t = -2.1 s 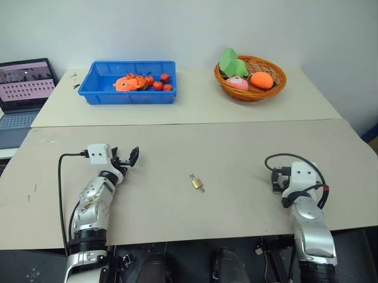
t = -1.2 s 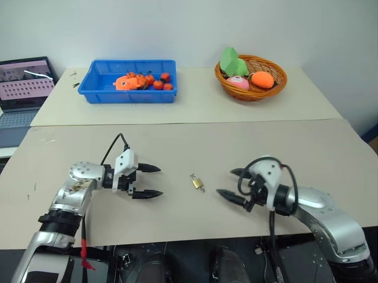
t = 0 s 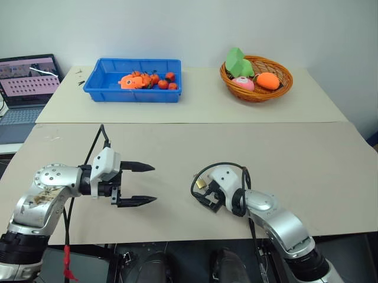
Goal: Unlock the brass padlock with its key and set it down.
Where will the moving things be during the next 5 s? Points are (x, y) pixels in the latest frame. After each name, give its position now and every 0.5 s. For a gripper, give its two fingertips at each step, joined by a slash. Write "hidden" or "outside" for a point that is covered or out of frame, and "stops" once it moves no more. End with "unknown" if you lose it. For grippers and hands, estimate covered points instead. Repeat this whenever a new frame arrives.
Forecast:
brass padlock: (200, 182) (200, 179) (201, 176) (182, 177) (151, 179) (148, 179) (152, 178) (152, 177) (152, 176) (155, 172) (162, 162)
small silver key: (206, 190) (204, 189) hidden hidden hidden hidden (161, 181) (161, 180) (162, 178) (165, 173) (171, 162)
left gripper: (155, 169)/(157, 198) (155, 161)/(157, 190) (155, 156)/(158, 184) (153, 151)/(158, 178) (148, 145)/(155, 171) (148, 144)/(155, 170) (152, 148)/(157, 172) (155, 159)/(158, 176) (159, 169)/(159, 179) (163, 169)/(162, 177) (170, 158)/(169, 167)
right gripper: (194, 193)/(209, 177) (196, 186)/(207, 177) (201, 180)/(207, 175) (183, 181)/(187, 175) (154, 183)/(156, 175) (154, 188)/(156, 177) (171, 188)/(175, 173) (189, 172)/(197, 160) (206, 156)/(218, 147) (210, 152)/(222, 143) (202, 159)/(209, 147)

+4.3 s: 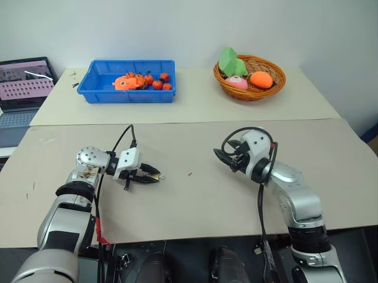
brass padlock: (152, 176) (159, 166) (166, 156) (171, 152) (170, 158) (169, 163) stops
small silver key: (162, 177) (169, 166) (176, 156) (180, 152) (180, 159) (179, 164) stops
left gripper: (160, 173)/(159, 181) (167, 162)/(166, 171) (174, 152)/(174, 161) (178, 147)/(178, 157) (178, 154)/(177, 164) (177, 159)/(176, 169) stops
right gripper: (213, 149)/(227, 141) (205, 156)/(214, 146) (196, 163)/(202, 150) (189, 170)/(190, 157) (187, 171)/(185, 159) (186, 170)/(185, 159) (184, 167)/(183, 160) (182, 165)/(182, 161) (182, 165)/(181, 160) stops

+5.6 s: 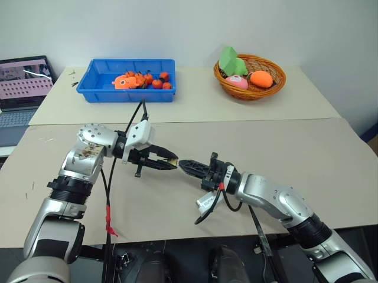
left gripper: (178, 158)/(177, 168) (178, 158)/(177, 168) (177, 159)/(176, 169) (177, 160)/(176, 169) (177, 159)/(176, 169) (178, 158)/(176, 167) (178, 157)/(177, 167) (178, 157)/(177, 167) (178, 157)/(177, 167) (178, 152)/(177, 167) (177, 143)/(176, 168)

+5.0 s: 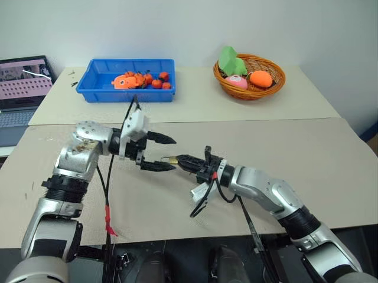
brass padlock: (170, 160) (186, 146) (178, 153) (176, 158) (175, 160) (174, 164) (174, 163) (172, 163) (172, 163) (174, 164) (175, 164)
left gripper: (177, 143)/(176, 168) (149, 141)/(146, 141) (168, 154)/(166, 156) (169, 157)/(167, 159) (169, 157)/(167, 159) (169, 157)/(168, 159) (169, 157)/(168, 159) (169, 162)/(167, 164) stops
right gripper: (175, 162)/(175, 157) (191, 147)/(191, 143) (184, 155)/(184, 150) (182, 160)/(182, 155) (182, 162)/(181, 157) stops

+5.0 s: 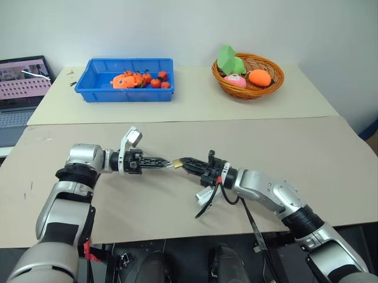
brass padlock: (175, 164) (174, 167) (182, 168) (183, 147) (171, 150) (173, 153) (172, 159) (174, 164) (179, 168) (182, 169) (184, 173)
left gripper: (171, 162)/(168, 164) (170, 165)/(168, 166) (171, 162)/(169, 162) (171, 161)/(169, 162) (171, 162)/(169, 162) (170, 162)/(168, 163) (170, 163)/(168, 163) (171, 163)/(169, 164) (170, 160)/(168, 161) (165, 145)/(163, 146) (162, 136)/(161, 137)
right gripper: (181, 163)/(179, 159) (180, 166)/(178, 162) (187, 168)/(186, 163) (189, 147)/(188, 143) (177, 150)/(177, 146) (179, 154)/(179, 149) (178, 160)/(177, 155) (180, 165)/(179, 160) (184, 168)/(184, 163) (188, 171)/(187, 165) (189, 176)/(188, 167)

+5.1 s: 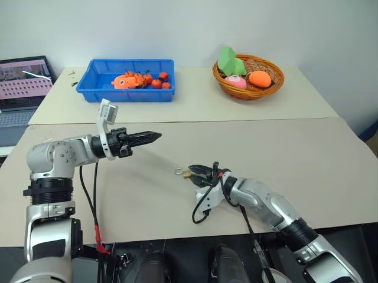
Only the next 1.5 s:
left gripper: (162, 134)/(160, 136) (144, 135)/(147, 141) (120, 136)/(129, 150) (106, 134)/(120, 154)
right gripper: (190, 177)/(188, 167) (215, 172)/(217, 161) (246, 165)/(254, 159) (266, 165)/(278, 162)

